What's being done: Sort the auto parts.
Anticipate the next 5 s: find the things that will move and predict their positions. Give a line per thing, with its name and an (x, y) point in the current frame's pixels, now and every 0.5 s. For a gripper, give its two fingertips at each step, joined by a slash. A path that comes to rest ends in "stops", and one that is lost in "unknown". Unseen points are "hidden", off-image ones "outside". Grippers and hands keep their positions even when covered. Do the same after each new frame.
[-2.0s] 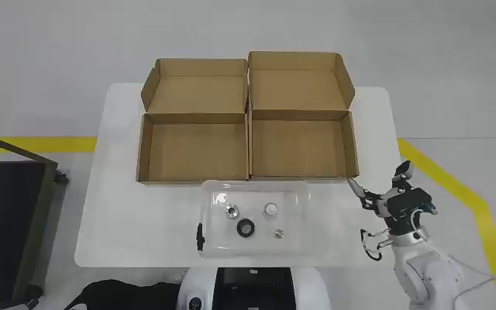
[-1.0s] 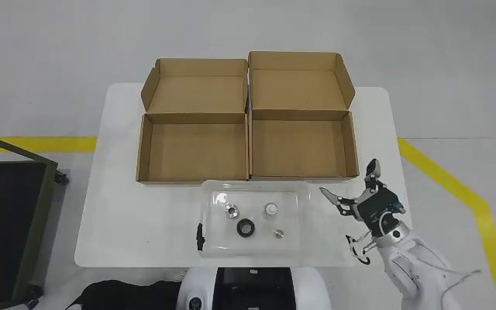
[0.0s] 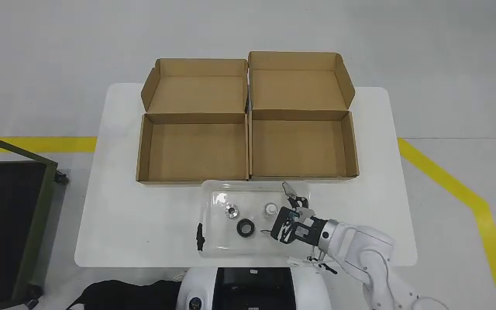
small white plastic bottle: (270, 210) (270, 210) (270, 210) (260, 200) (258, 183) (266, 170) (270, 168) (272, 153) (281, 141) (271, 143) (267, 144)
robot's right gripper: (262, 234)/(282, 185) (263, 222)/(274, 195) (265, 215)/(270, 202) (254, 207)/(260, 191) (251, 191)/(258, 171) (266, 176)/(276, 153) (271, 181)/(281, 157) (276, 153)/(284, 140) (274, 144)/(283, 133) (264, 145)/(271, 136) (261, 146)/(268, 137)

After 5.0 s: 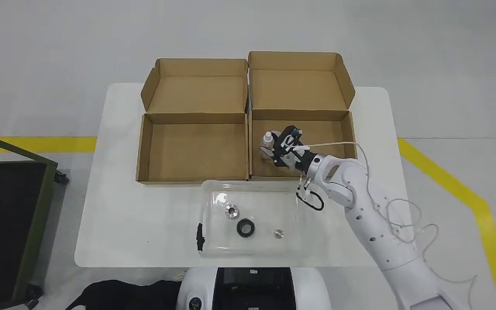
small brass and silver fitting: (279, 233) (279, 233) (279, 233) hidden hidden hidden hidden hidden hidden (246, 197) (251, 184)
robot's right gripper: (261, 146)/(268, 137) (254, 162)/(280, 125) (248, 205)/(268, 152) (262, 240)/(275, 186) (272, 245)/(282, 195) (275, 241)/(279, 206) (278, 242)/(277, 213) (276, 232)/(275, 228) (267, 220)/(267, 215) (246, 198)/(247, 193) (241, 185)/(243, 179)

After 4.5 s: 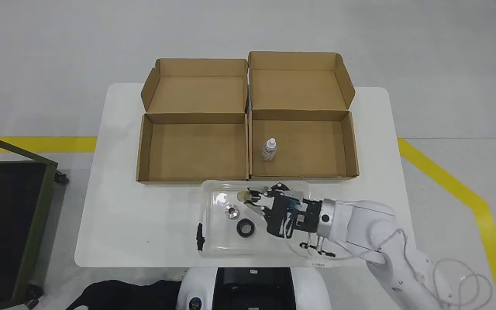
small brass and silver fitting: (246, 197) (251, 184) (257, 170) (266, 158) (286, 150) (293, 148) (291, 149) hidden (290, 150) stops
robot's right gripper: (246, 198)/(247, 193) (241, 185)/(243, 179) (253, 170)/(256, 164) (269, 159)/(272, 154) (289, 149)/(292, 145) (291, 151)/(293, 147) (287, 154)/(291, 147) (276, 163)/(296, 128) (264, 190)/(285, 141) (251, 235)/(261, 181) (247, 244)/(253, 196)

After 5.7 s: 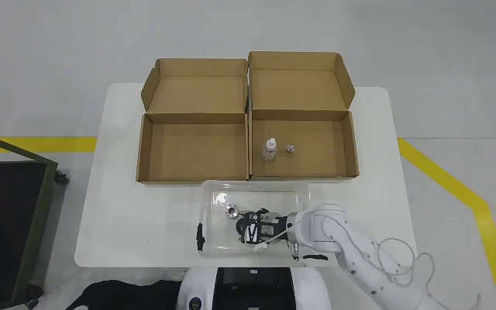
black cylindrical sleeve: (245, 227) (242, 224) (238, 216) (234, 204) (233, 186) (240, 170) (236, 158) (232, 152) (226, 153) hidden hidden
robot's right gripper: (240, 240)/(243, 212) (238, 235)/(240, 214) (235, 230)/(238, 205) (225, 218)/(232, 188) (224, 203)/(234, 166) (232, 190)/(246, 152) (225, 166)/(237, 140) (224, 162)/(234, 142) (220, 166)/(228, 147) stops

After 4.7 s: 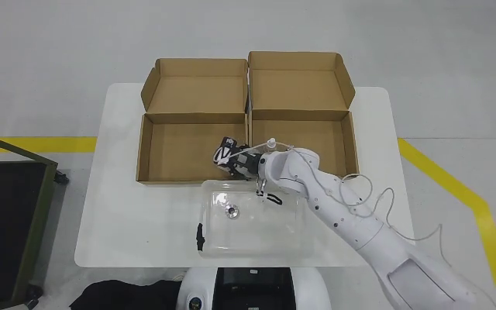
silver metal bushing: (232, 211) (232, 211) hidden (232, 211) (232, 211) (232, 211) (229, 209) (223, 205) (224, 196) (230, 183) (236, 171)
robot's right gripper: (219, 167)/(227, 147) (211, 166)/(221, 140) (206, 201)/(212, 167) (226, 228)/(230, 197) (230, 221)/(235, 193) (229, 220)/(233, 196) (225, 218)/(227, 203) (218, 214)/(221, 196) (219, 195)/(225, 174) (233, 177)/(242, 154) (226, 178)/(234, 157)

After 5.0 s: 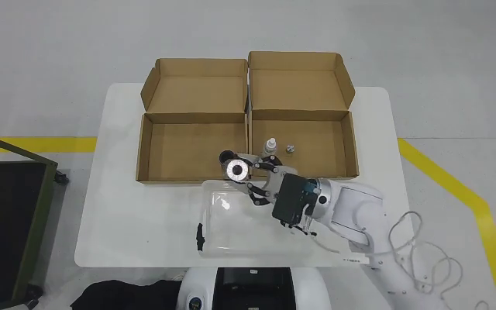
silver metal bushing: (236, 171) (217, 165) (206, 162) hidden hidden hidden hidden (201, 164) stops
robot's right gripper: (226, 178)/(234, 157) (208, 178)/(214, 160) (200, 164)/(205, 149) (196, 164)/(199, 149) (195, 165)/(198, 150) (197, 171)/(199, 153) (187, 162)/(192, 137) (195, 184)/(213, 128) (255, 164)/(293, 118) (306, 171)/(350, 141) (319, 180)/(366, 149)

